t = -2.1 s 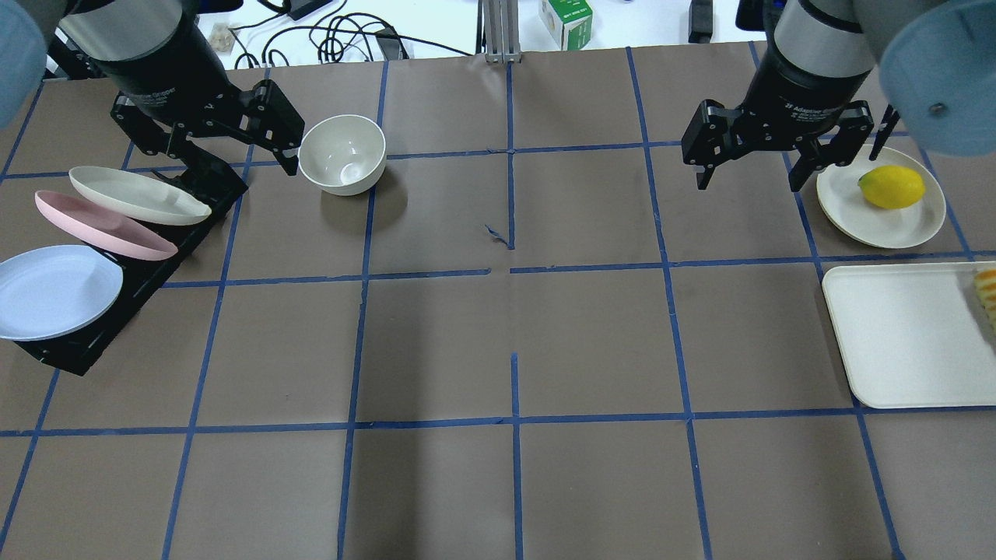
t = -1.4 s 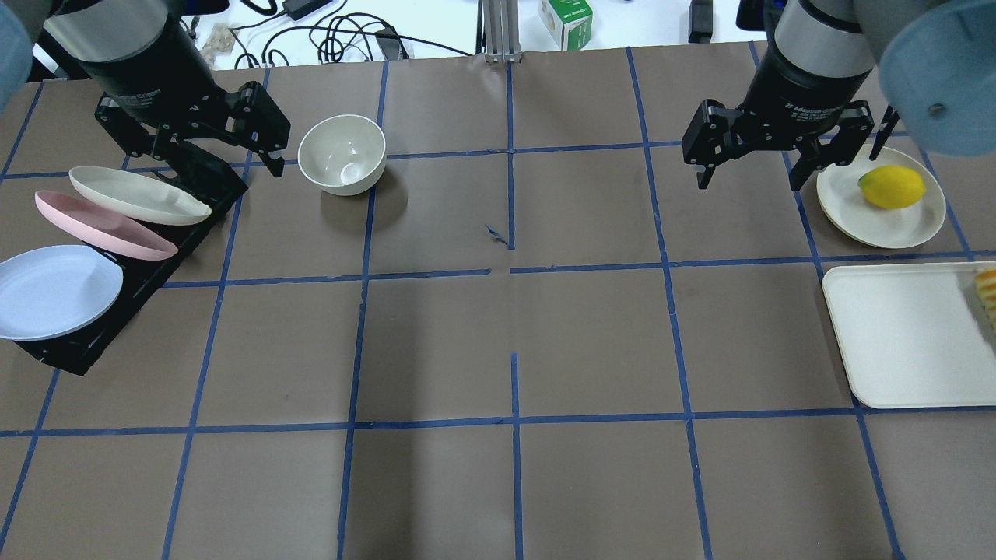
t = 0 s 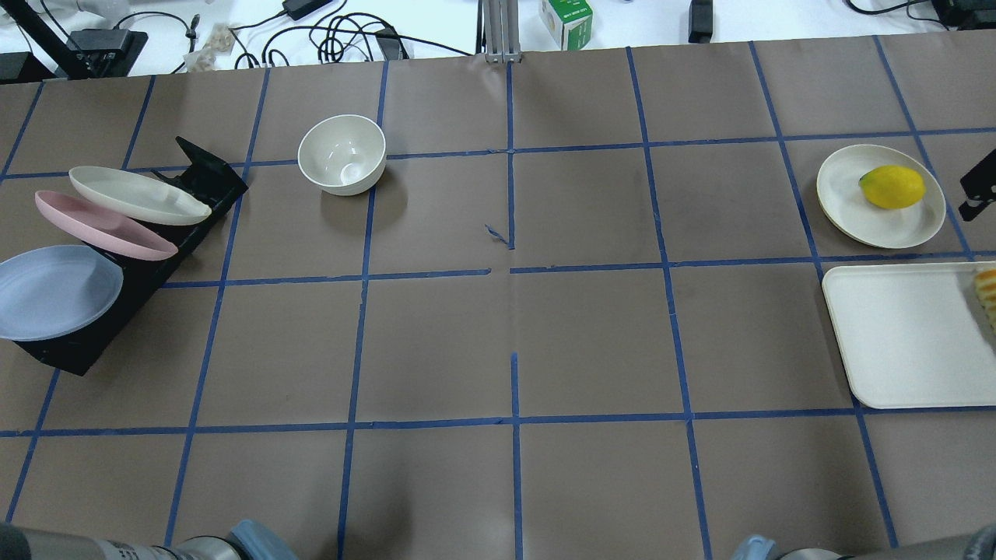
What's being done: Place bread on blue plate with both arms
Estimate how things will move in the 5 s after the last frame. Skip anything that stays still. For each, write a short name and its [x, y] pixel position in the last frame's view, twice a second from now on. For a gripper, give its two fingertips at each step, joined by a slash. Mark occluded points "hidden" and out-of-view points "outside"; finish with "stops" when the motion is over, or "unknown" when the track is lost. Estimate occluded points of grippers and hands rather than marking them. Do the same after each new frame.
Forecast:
blue plate: [54, 292] [54, 292] [54, 292] [53, 295] [52, 300] [44, 299] [18, 296] [34, 310] [170, 275] [348, 253] [458, 279]
striped yellow bread: [991, 299] [991, 299] [991, 299] [991, 299] [991, 299] [992, 291] [989, 268] [941, 232] [838, 199] [754, 195] [707, 205]
robot's left gripper: outside outside outside outside outside outside outside outside [67, 285]/[67, 285] [296, 254]/[296, 254] [415, 295]/[415, 295]
robot's right gripper: [969, 215]/outside outside [994, 286]/outside [991, 301]/outside [991, 308]/outside outside outside [948, 220]/[955, 220] [825, 179]/[833, 179] [746, 179]/[754, 180] [711, 189]/[719, 189]

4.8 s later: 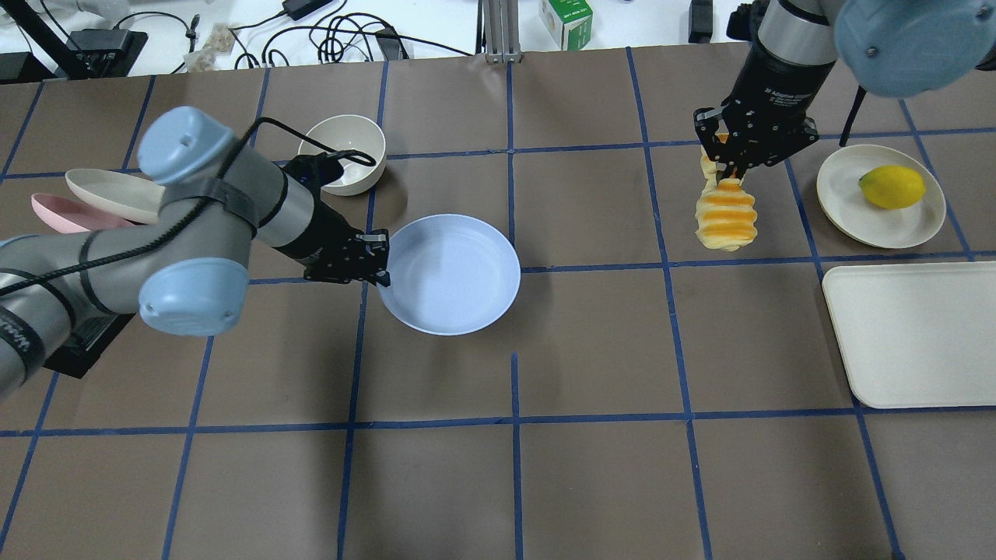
blue plate: [448, 274] [478, 290] [507, 306] [521, 314] stops
striped yellow bread: [724, 199] [676, 215] [628, 230] [589, 248] [564, 265] [535, 302] [526, 309] stops
robot's left gripper: [385, 284]/[385, 284] [448, 310]/[448, 310] [458, 308]/[464, 306] [389, 253]/[437, 236] [286, 237]/[350, 231] [231, 208]/[302, 213] [247, 187]/[321, 187] [258, 187]/[333, 187] [232, 180]/[309, 183] [216, 167]/[296, 169] [219, 164]/[299, 167]
robot's right gripper: [722, 184]/[730, 185] [697, 197]/[704, 197] [638, 206]/[645, 207] [583, 228]/[590, 228] [544, 258]/[551, 258] [533, 278]/[539, 278] [522, 287]/[528, 287] [520, 302]/[527, 303] [506, 302]/[541, 302] [501, 278]/[559, 279] [589, 217]/[657, 218]

